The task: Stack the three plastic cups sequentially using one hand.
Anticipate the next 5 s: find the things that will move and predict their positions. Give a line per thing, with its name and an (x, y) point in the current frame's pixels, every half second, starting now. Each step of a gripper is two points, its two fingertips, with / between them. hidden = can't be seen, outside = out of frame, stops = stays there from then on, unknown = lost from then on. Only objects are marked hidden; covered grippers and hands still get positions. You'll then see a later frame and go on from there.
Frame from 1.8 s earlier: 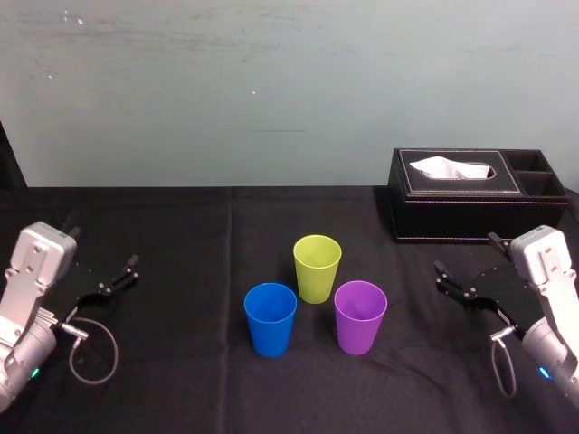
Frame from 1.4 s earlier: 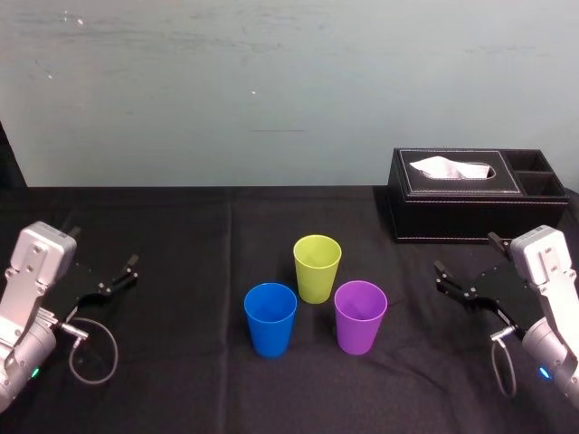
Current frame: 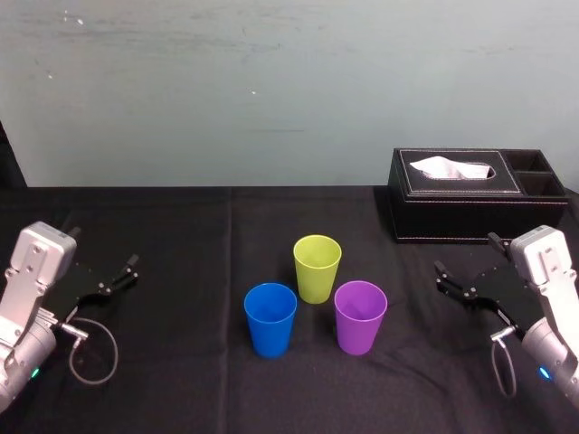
purple plastic cup: (359, 316) (359, 316) (359, 316) (359, 316) (359, 316) (359, 316) (359, 316) (359, 316) (359, 316) (362, 314) (363, 280)
robot's right gripper: (439, 261)/(489, 236) (436, 268)/(489, 244) (394, 341)/(441, 318) (356, 346)/(402, 321) (340, 341)/(385, 316) (336, 334)/(381, 310) (332, 332)/(377, 309) (332, 327)/(377, 306) (331, 327)/(377, 306) (337, 324)/(370, 308) (339, 298)/(371, 281)

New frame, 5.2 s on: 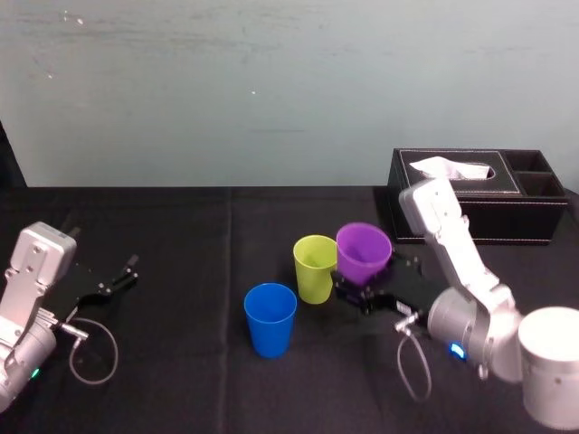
purple plastic cup: (362, 259) (330, 210) (316, 212) (316, 217) (316, 222) (317, 227) (317, 241) (317, 256) (317, 261) stops
robot's right gripper: (334, 269)/(367, 250) (304, 224)/(335, 205) (292, 226)/(323, 208) (294, 231)/(324, 213) (295, 235)/(325, 217) (294, 240)/(324, 222) (291, 242)/(328, 219) (289, 243)/(331, 218) (302, 233)/(345, 207) (319, 295)/(362, 263) (302, 347)/(344, 311)

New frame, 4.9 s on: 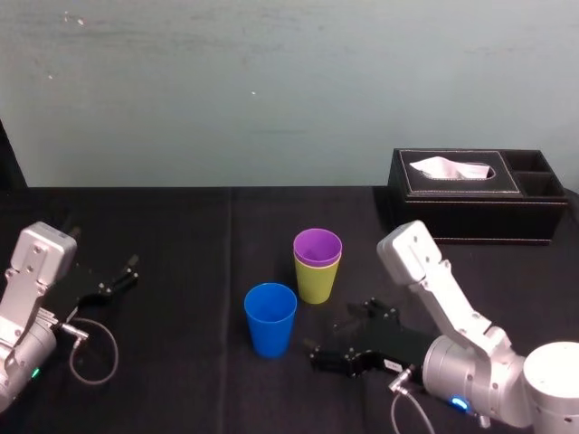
blue plastic cup: (271, 318) (271, 318) (271, 318) (271, 318) (271, 318) (271, 318) (271, 318) (271, 318) (271, 318) (271, 318) (272, 295)
robot's right gripper: (305, 343)/(346, 307) (288, 357)/(329, 321) (273, 354)/(315, 321) (262, 350)/(304, 316) (252, 346)/(294, 313) (246, 343)/(288, 311) (245, 339)/(288, 308) (245, 337)/(288, 307) (248, 335)/(284, 309) (251, 333)/(281, 312) (253, 311)/(283, 288)

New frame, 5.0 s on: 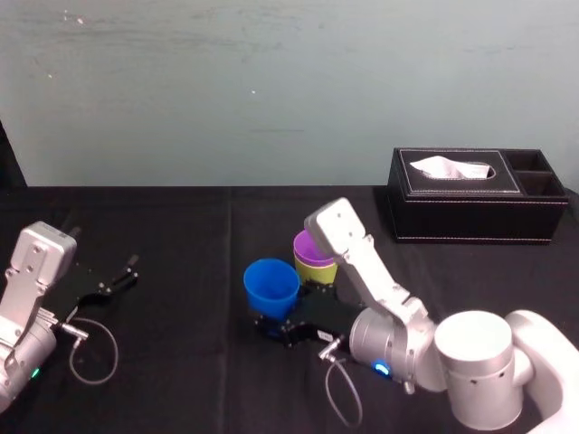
blue plastic cup: (272, 295) (290, 258) (308, 221) (317, 209) (318, 215) (319, 223) (318, 236) (317, 250) (317, 255) stops
robot's right gripper: (253, 311)/(283, 288) (261, 250)/(292, 227) (290, 218)/(322, 201) (299, 222)/(330, 206) (300, 226)/(330, 210) (302, 233)/(332, 217) (300, 237)/(333, 220) (296, 239)/(338, 217) (311, 214)/(358, 192) (351, 232)/(404, 219) (369, 240)/(425, 232)

